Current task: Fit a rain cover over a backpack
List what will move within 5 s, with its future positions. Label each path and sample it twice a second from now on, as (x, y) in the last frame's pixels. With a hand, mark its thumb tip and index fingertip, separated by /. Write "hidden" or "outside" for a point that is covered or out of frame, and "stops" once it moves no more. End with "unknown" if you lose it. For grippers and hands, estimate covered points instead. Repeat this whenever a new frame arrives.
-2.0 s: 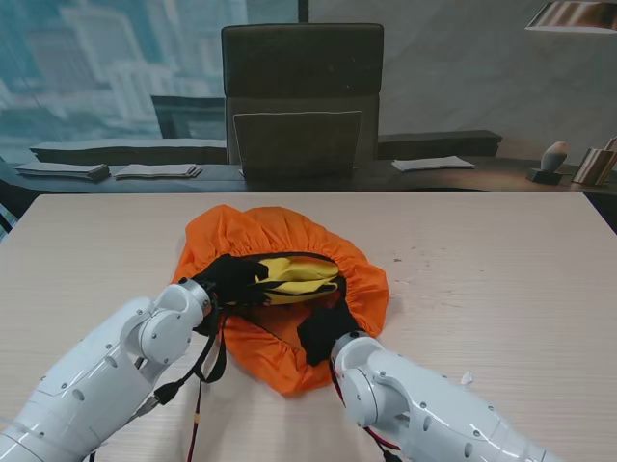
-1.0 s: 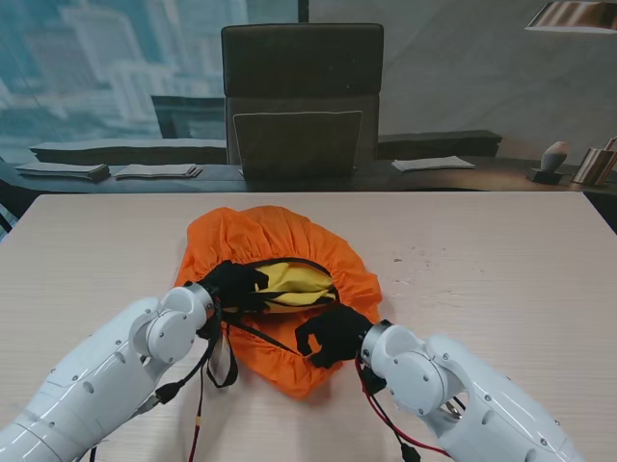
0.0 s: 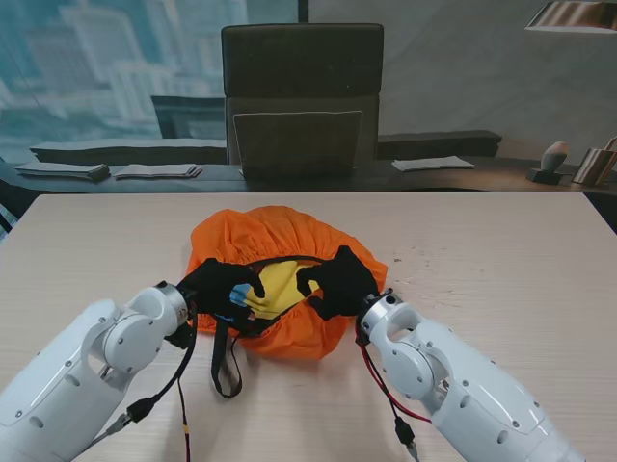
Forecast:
orange rain cover: (283, 281) (283, 280) (282, 282) (286, 280) (287, 280) (288, 283) (295, 285) (297, 283) (294, 286) stops
yellow and blue backpack: (277, 285) (276, 285) (276, 286) (281, 284) (283, 283) (284, 285) (290, 286) (291, 284) (289, 288) stops
left robot hand: (249, 314)/(261, 295) (247, 370)/(250, 352) (229, 402)/(245, 375) (245, 375)/(255, 358) (246, 317)/(252, 292) (263, 291)/(272, 276) (281, 293)/(290, 279) (272, 285)/(292, 265) (230, 287)/(248, 261) (209, 313)/(235, 281) (206, 307)/(227, 292)
right robot hand: (311, 300)/(307, 293) (315, 298)/(311, 291) (317, 298)/(312, 291) (319, 299)/(315, 292) (322, 308)/(316, 302) (315, 316)/(308, 310) (310, 313)/(303, 308) (308, 316)/(300, 312) (306, 315)/(298, 310) (306, 312)/(298, 307) (308, 311)/(300, 306)

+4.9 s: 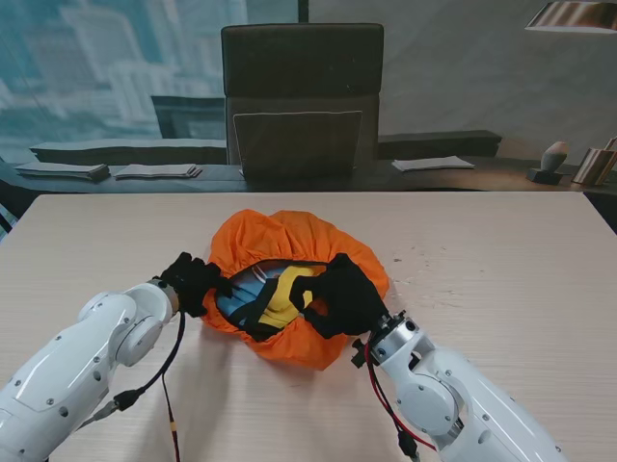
orange rain cover: (294, 287) (273, 289) (273, 279) (277, 277) (283, 286) (286, 280) (308, 294) (316, 302) (319, 302) (313, 304) (297, 308)
yellow and blue backpack: (289, 289) (268, 292) (270, 281) (274, 278) (281, 287) (285, 280) (310, 295) (319, 304) (321, 305) (314, 307) (295, 311)
left robot hand: (208, 309)/(231, 293) (195, 301)/(207, 291) (197, 281)/(208, 269) (204, 273)/(216, 257) (210, 275)/(222, 259) (196, 244)/(199, 236) (201, 238)/(202, 230) (223, 268)/(231, 251) (244, 301)/(259, 271) (243, 315)/(263, 278) (217, 307)/(236, 269)
right robot hand: (307, 312)/(299, 307) (313, 305)/(307, 299) (331, 278)/(325, 271) (344, 257)/(338, 250) (344, 257)/(338, 250) (356, 246)/(351, 240) (365, 234)/(360, 228) (361, 244)/(359, 235) (359, 255)/(361, 244) (356, 264)/(358, 247) (354, 269)/(351, 244)

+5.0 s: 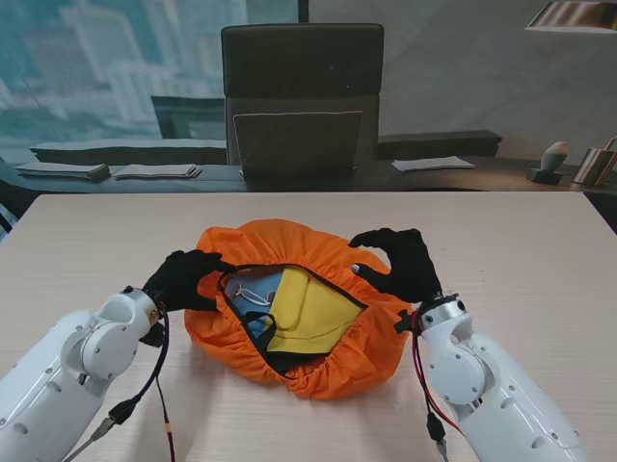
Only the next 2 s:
left robot hand: (217, 307)/(236, 269) (227, 315)/(250, 267) (229, 321)/(248, 263) (268, 282)/(270, 237) (274, 282)/(276, 242)

